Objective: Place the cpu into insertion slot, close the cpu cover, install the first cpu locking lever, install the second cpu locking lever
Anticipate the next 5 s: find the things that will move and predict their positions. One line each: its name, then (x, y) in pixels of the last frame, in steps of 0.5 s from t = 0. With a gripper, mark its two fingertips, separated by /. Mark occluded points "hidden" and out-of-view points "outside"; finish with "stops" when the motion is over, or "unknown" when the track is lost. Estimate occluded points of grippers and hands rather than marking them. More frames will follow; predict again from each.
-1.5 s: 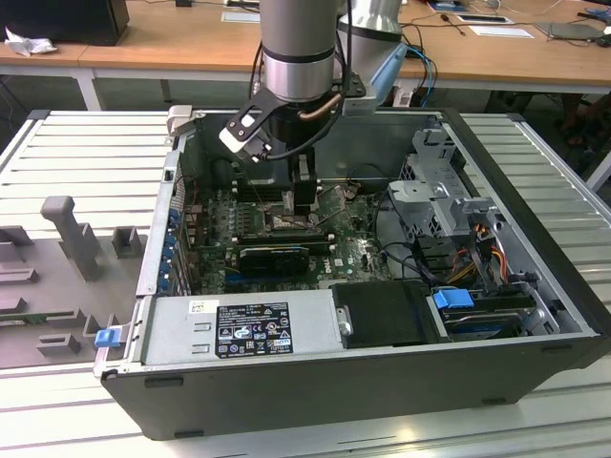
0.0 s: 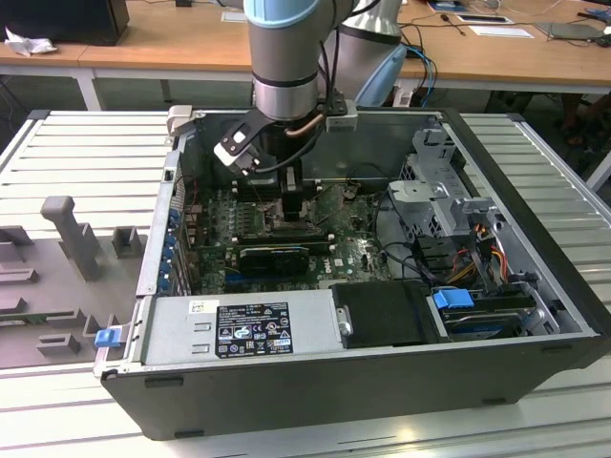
gripper: (292, 222)/(290, 202) (289, 226)/(288, 207) (289, 229)/(288, 210) (289, 229)/(288, 210) (289, 230)/(287, 208) (289, 227)/(288, 206) (289, 220)/(288, 212) (289, 214)/(289, 214) (289, 213)/(289, 212) (292, 213)/(292, 212) (297, 213)/(297, 213)

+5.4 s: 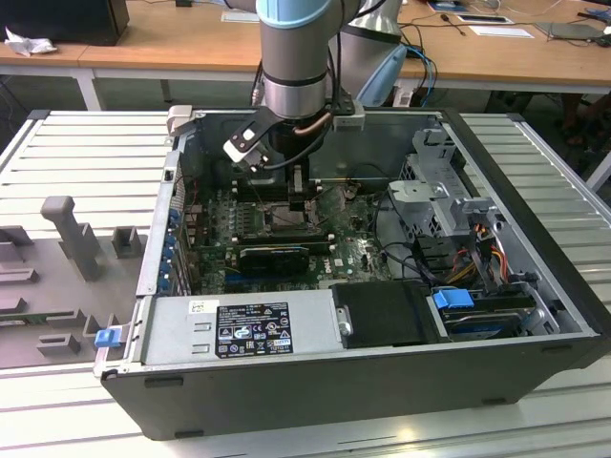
gripper: (297, 211)/(297, 211) (297, 209)/(297, 209) (297, 208)/(297, 208) (298, 207)/(298, 207) (298, 205)/(298, 205) (298, 201)/(298, 200) (299, 196)/(299, 195) (299, 193)/(299, 193) (299, 191)/(299, 191) (303, 191)/(303, 191) (310, 191)/(309, 190)

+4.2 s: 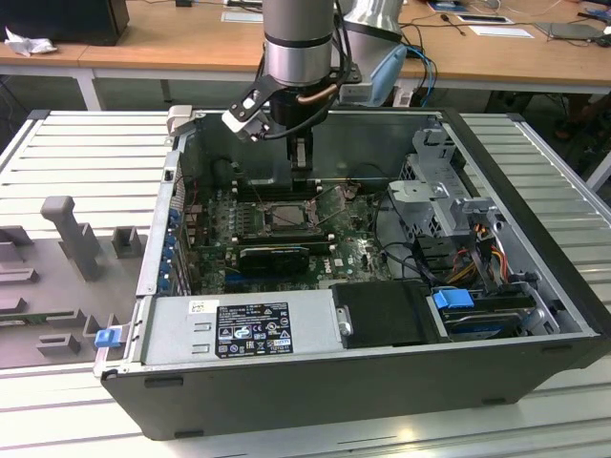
metal CPU socket cover: (327, 206) (327, 206) (327, 206) (327, 206) (327, 206) (327, 206) (327, 206) (327, 206) (327, 206) (324, 207) (305, 210)
gripper: (300, 191)/(300, 191) (306, 191)/(306, 191) (313, 190)/(313, 190) (326, 190)/(326, 190) (336, 191)/(336, 191) (342, 194)/(342, 193) (347, 194)/(347, 193) (352, 194)/(352, 194) (356, 195)/(356, 195) (356, 199)/(356, 199) (352, 199)/(352, 199)

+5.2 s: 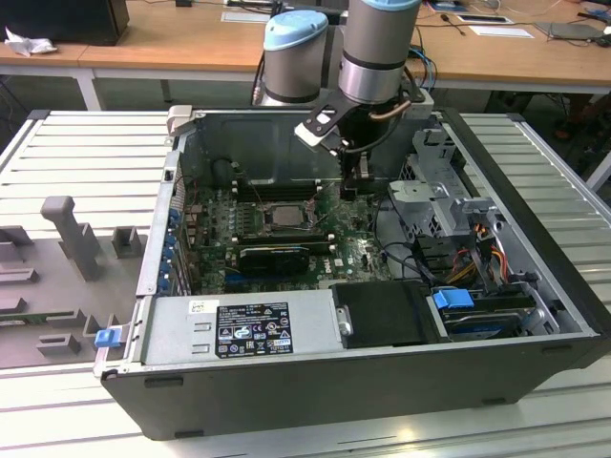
gripper: (347, 199)/(347, 199) (332, 199)/(332, 199) (319, 200)/(319, 199) (311, 200)/(311, 200) (308, 200)/(308, 200) (307, 200)/(307, 200) (307, 201)/(307, 200) (306, 201)/(306, 200) (305, 201)/(305, 200) (302, 202)/(302, 202) (296, 204)/(296, 204)

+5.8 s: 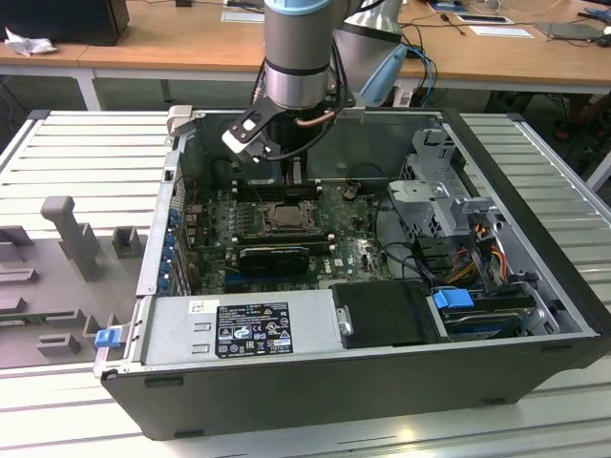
gripper: (291, 205)/(291, 204) (290, 205)/(290, 204) (290, 203)/(290, 203) (290, 201)/(290, 201) (290, 196)/(290, 196) (290, 191)/(290, 191) (291, 184)/(291, 184) (291, 175)/(291, 175) stops

